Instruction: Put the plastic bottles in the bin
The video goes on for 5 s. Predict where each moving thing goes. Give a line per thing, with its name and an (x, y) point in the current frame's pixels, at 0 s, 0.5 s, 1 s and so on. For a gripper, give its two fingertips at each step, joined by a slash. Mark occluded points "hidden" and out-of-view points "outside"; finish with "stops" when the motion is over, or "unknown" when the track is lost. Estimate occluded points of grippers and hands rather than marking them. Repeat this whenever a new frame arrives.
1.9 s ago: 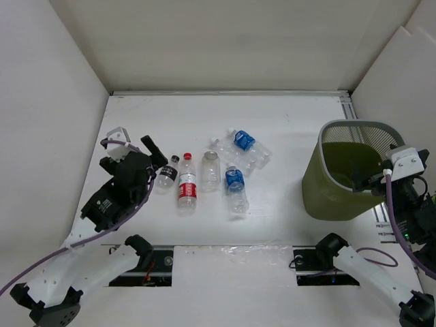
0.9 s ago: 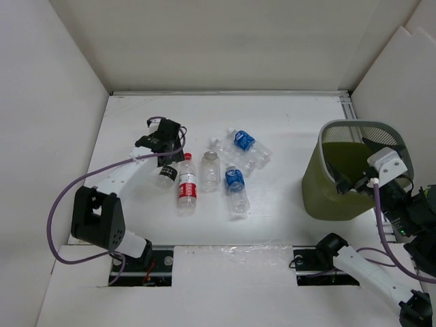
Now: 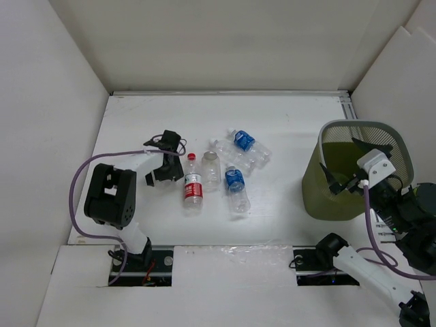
small bottle with black cap: (166, 175) (161, 172) (149, 130) (185, 127) (204, 130) (205, 134) (235, 115) (323, 113) (343, 163) (344, 182) (344, 185)
robot's left gripper: (155, 184)/(173, 180) (153, 182)/(166, 178) (149, 146)/(164, 140) (190, 127)/(203, 133) (207, 127)/(215, 141) (210, 131)/(217, 146) (202, 122)/(217, 143) (177, 133)/(201, 129) (174, 152)/(197, 145) (183, 184)/(206, 178) (181, 199)/(203, 192)
robot's right gripper: (320, 159)/(351, 137) (317, 160)/(347, 137) (281, 153)/(302, 125) (238, 128)/(250, 94) (220, 134)/(224, 98) (201, 143)/(201, 121) (214, 129)/(216, 114) (333, 104)/(347, 96) (338, 130)/(373, 120) (336, 136)/(371, 124) (330, 143)/(363, 129)

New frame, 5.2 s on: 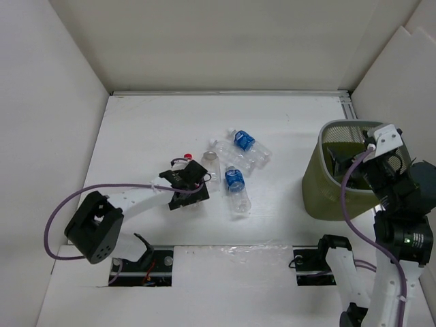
bottle with red cap and label: (191, 183) (177, 171) (187, 101) (224, 108) (239, 104) (337, 101) (342, 143) (341, 163) (335, 187) stops
robot's left gripper: (180, 204)/(201, 198) (183, 195)/(190, 192) (196, 130)/(204, 132) (222, 130)/(229, 137) (215, 124)/(237, 143) (212, 134)/(238, 138) (202, 145)/(226, 144) (197, 176)/(220, 174) (197, 180)/(218, 176) (202, 176)/(213, 175) (193, 178)/(209, 175)
robot's right gripper: (330, 144)/(363, 130) (320, 144)/(351, 124) (261, 124)/(272, 90) (221, 125)/(221, 91) (219, 112)/(219, 94) (329, 97)/(343, 87) (335, 112)/(363, 100) (340, 115)/(374, 101) (332, 120)/(364, 103) (329, 123)/(360, 106) (319, 122)/(347, 103)

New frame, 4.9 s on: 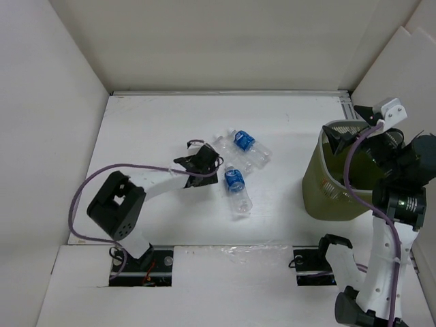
clear jar with silver lid: hidden (204, 120) (222, 117) (233, 120) (274, 102) (343, 125) (339, 156) (345, 173) (346, 176) stops
bottle with blue label: (237, 189) (238, 189) (238, 189) (238, 189) (238, 189) (238, 189) (238, 189) (239, 189) (235, 191) (233, 179) (224, 155)
robot's left gripper: (194, 181)/(210, 179) (197, 135)/(214, 134) (220, 125)/(236, 135) (226, 126)/(242, 138) (221, 123)/(244, 138) (223, 129)/(248, 130) (208, 142)/(231, 136) (214, 182)/(235, 172) (222, 188)/(241, 178) (226, 186)/(231, 183) (215, 144)/(222, 141)
robot's right gripper: (325, 123)/(355, 105) (259, 124)/(270, 96) (232, 122)/(235, 90) (223, 129)/(220, 101) (257, 104)/(263, 78) (333, 115)/(355, 100) (353, 114)/(388, 107) (348, 119)/(382, 110) (340, 125)/(373, 114) (333, 127)/(364, 112) (276, 135)/(290, 106)

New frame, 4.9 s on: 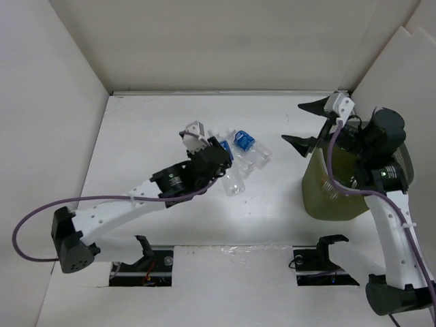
bottle with blue label: (226, 163) (215, 113) (227, 117) (268, 114) (322, 147) (332, 156) (330, 155) (330, 155) (330, 155) hidden (330, 155)
clear unlabelled bottle: (233, 156) (232, 158) (232, 158) (232, 158) (232, 158) (232, 158) (232, 158) (226, 162) (212, 153) (222, 113) (220, 105)
robot's left gripper: (219, 156)/(226, 153) (210, 111)/(219, 111) (222, 112)/(231, 115) (201, 114)/(227, 111) (220, 132)/(245, 126) (212, 148)/(231, 136) (217, 152)/(234, 139) (215, 155)/(222, 148) (198, 143)/(204, 138) (208, 97)/(217, 94) (207, 96)/(216, 95)
robot's right gripper: (282, 133)/(298, 105) (231, 148)/(236, 119) (213, 136)/(215, 124) (276, 107)/(286, 95) (338, 124)/(368, 117) (345, 126)/(381, 118) (336, 131)/(370, 120) (334, 132)/(366, 120) (284, 132)/(302, 107) (234, 132)/(247, 107) (213, 132)/(223, 108)

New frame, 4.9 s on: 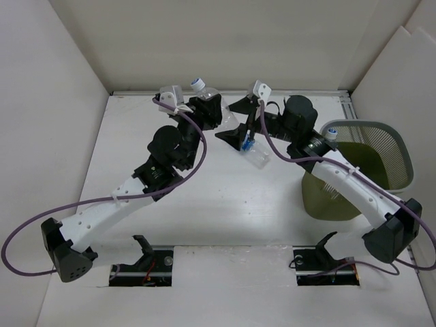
clear unlabelled bottle: (216, 106) (260, 94) (352, 111) (348, 160) (343, 173) (343, 176) (343, 176) (343, 176) hidden hidden (343, 176)
bottle with blue label: (250, 146) (250, 146) (250, 146) (250, 146) (250, 146) (249, 145) (234, 133) (229, 110) (234, 105) (239, 104) (322, 105)
robot's left gripper: (207, 97)/(216, 95) (202, 100)/(228, 96) (221, 115)/(246, 110) (233, 131)/(255, 121) (236, 146)/(254, 134) (235, 146)/(247, 135) (223, 147)/(228, 143) (219, 90)/(227, 87) (228, 97)/(238, 97) (210, 100)/(236, 102) (199, 115)/(225, 112)
robot's right gripper: (216, 131)/(227, 107) (232, 122)/(239, 109) (347, 121)/(367, 118) (352, 138)/(387, 139) (343, 137)/(379, 133) (337, 140)/(371, 133) (316, 139)/(342, 121) (265, 132)/(279, 102) (229, 127)/(244, 100) (218, 125)/(226, 112) (308, 109)/(324, 101)

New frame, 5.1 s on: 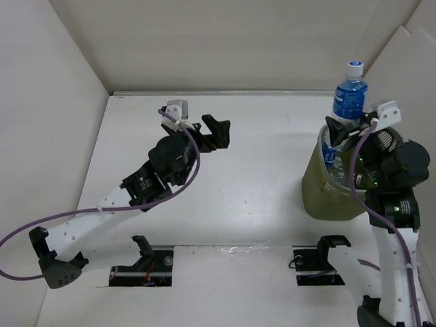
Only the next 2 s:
bottle with blue label: (347, 106) (350, 155) (357, 160) (365, 164) (368, 166)
robot's left gripper: (201, 123)/(227, 121) (202, 134)/(229, 132) (163, 141)/(192, 135) (119, 157)/(145, 146) (118, 170)/(142, 160)
robot's right gripper: (328, 114)/(346, 107) (342, 138)/(377, 135) (336, 142)/(372, 124) (349, 174)/(390, 157) (367, 177)/(412, 165)

